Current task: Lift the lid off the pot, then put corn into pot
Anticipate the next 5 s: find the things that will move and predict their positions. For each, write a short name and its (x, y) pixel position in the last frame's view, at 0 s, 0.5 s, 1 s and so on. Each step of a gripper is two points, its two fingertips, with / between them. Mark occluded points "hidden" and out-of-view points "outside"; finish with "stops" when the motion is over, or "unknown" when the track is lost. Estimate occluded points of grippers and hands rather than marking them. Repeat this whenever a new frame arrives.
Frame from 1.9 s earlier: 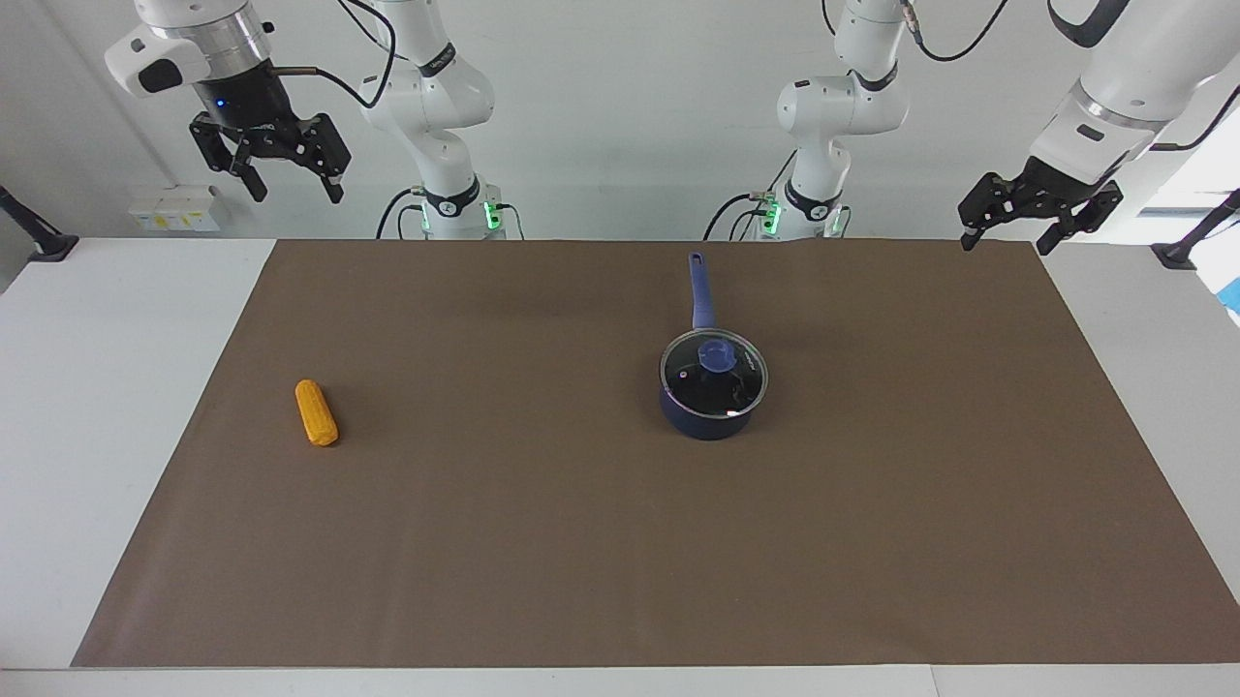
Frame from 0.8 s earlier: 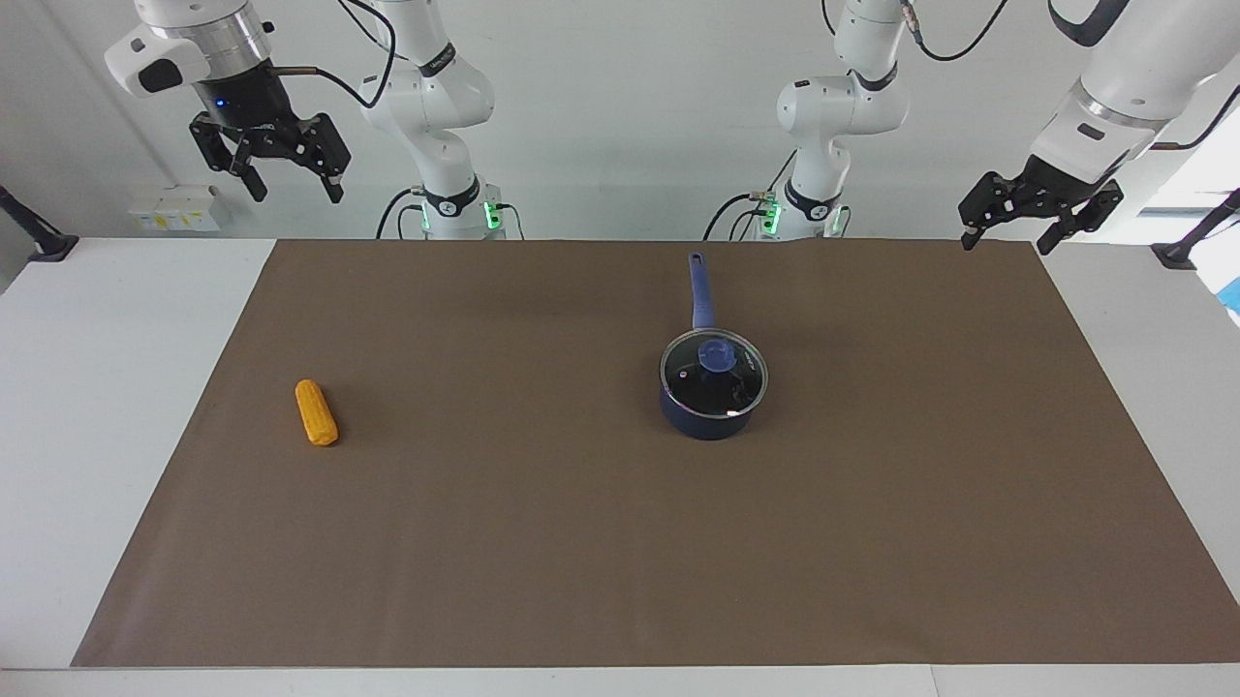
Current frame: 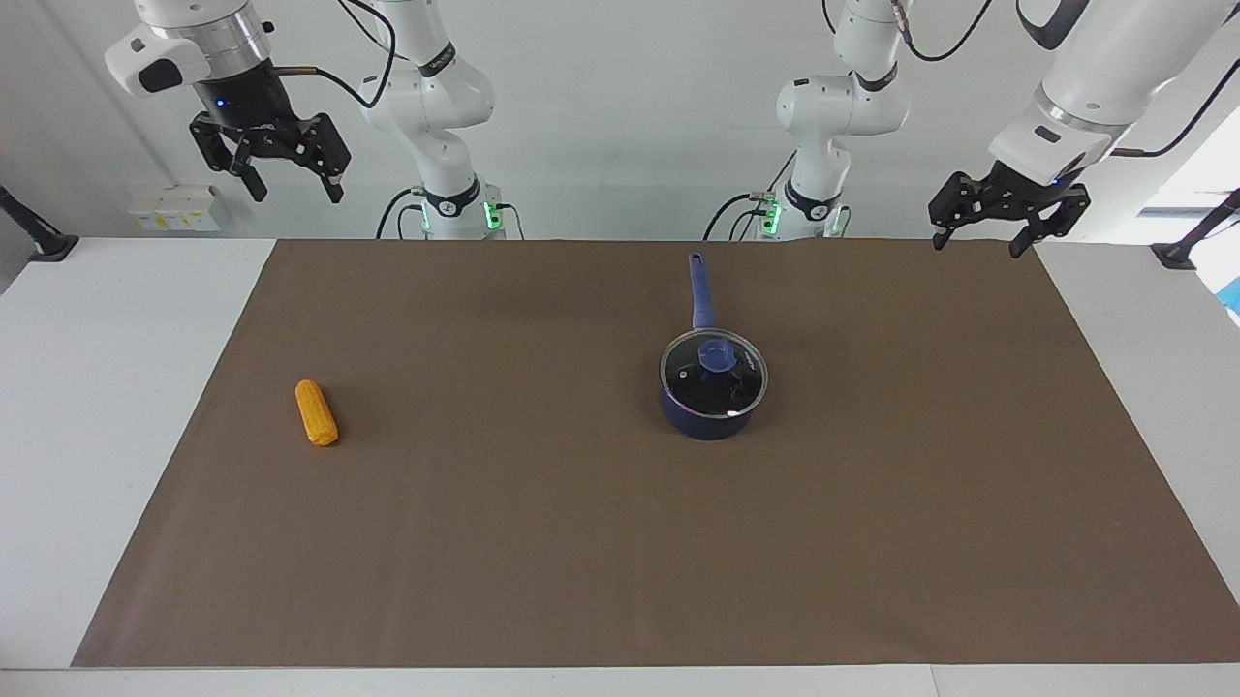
glass lid with blue knob: (713, 374) (713, 374) (713, 374) (713, 374) (713, 374) (713, 374) (713, 374) (713, 374) (712, 369) (749, 364) (848, 370)
robot's left gripper: (947, 244)/(1018, 251) (881, 256)/(949, 267) (809, 266)/(872, 283) (729, 286)/(788, 303) (678, 326)/(732, 342) (691, 348)/(744, 363) (692, 354)/(745, 369) (701, 359)/(737, 369) (703, 357)/(738, 366) (742, 342)/(781, 350) (837, 355)/(877, 367)
robot's right gripper: (263, 196)/(334, 198) (263, 196)/(334, 198) (263, 196)/(334, 198) (263, 196)/(334, 198) (263, 196)/(334, 198) (255, 194)/(325, 197) (260, 204)/(329, 207) (275, 273)/(343, 271) (280, 350)/(344, 339) (278, 392)/(335, 367) (278, 420)/(331, 393)

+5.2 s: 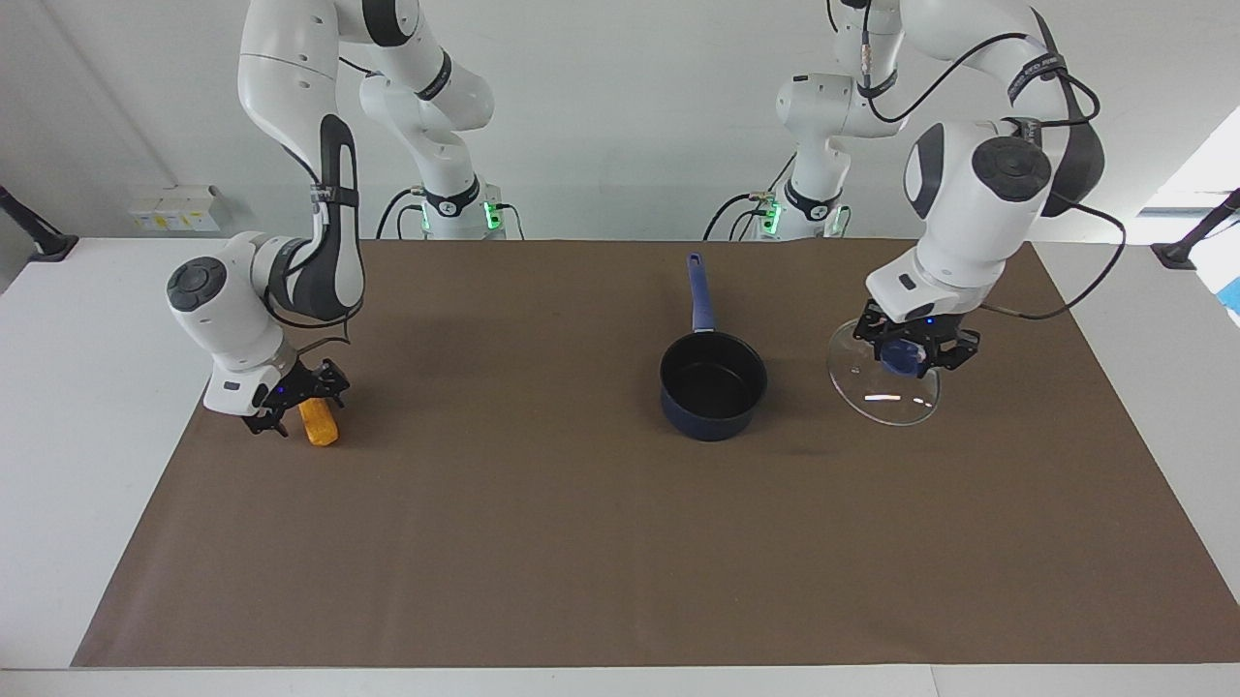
glass lid with blue knob: (883, 372) (953, 372) (955, 379) (934, 387) stops
yellow corn cob: (316, 412) (316, 413) (316, 416) (310, 413) (302, 397) (339, 379) (427, 363) (559, 332) (631, 333) (678, 354) (709, 376)
robot's left gripper: (874, 359)/(914, 372) (952, 359)/(992, 375) (954, 370)/(990, 385) (930, 374)/(963, 388) (932, 370)/(986, 392) (958, 404)/(1020, 427) (940, 407)/(1006, 417) (965, 367)/(1030, 366) (972, 297)/(1036, 293) (961, 277)/(1024, 273) (957, 277)/(1020, 273)
robot's right gripper: (283, 430)/(336, 404) (287, 432)/(338, 406) (303, 429)/(330, 415) (304, 425)/(325, 415) (298, 400)/(322, 391) (345, 380)/(369, 373) (452, 364)/(476, 361) (549, 335)/(572, 335) (626, 338)/(649, 338) (690, 364)/(712, 364) (698, 381)/(720, 380)

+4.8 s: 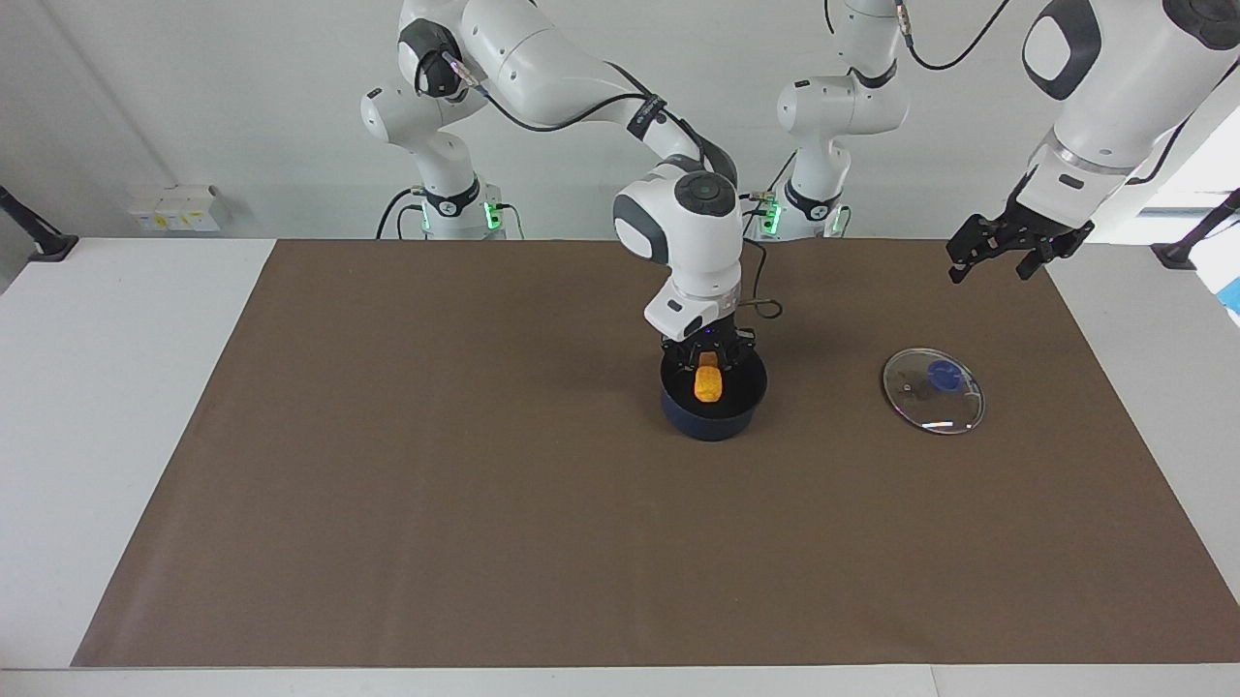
robot's right gripper: (697, 379)/(718, 379) (703, 380)/(724, 379) (706, 382)/(728, 382) (695, 381)/(739, 379) (643, 370)/(703, 371) (519, 349)/(586, 351) (390, 300)/(463, 302) (314, 259)/(389, 265) (236, 224)/(312, 231) (235, 210)/(307, 218) (245, 210)/(315, 218)

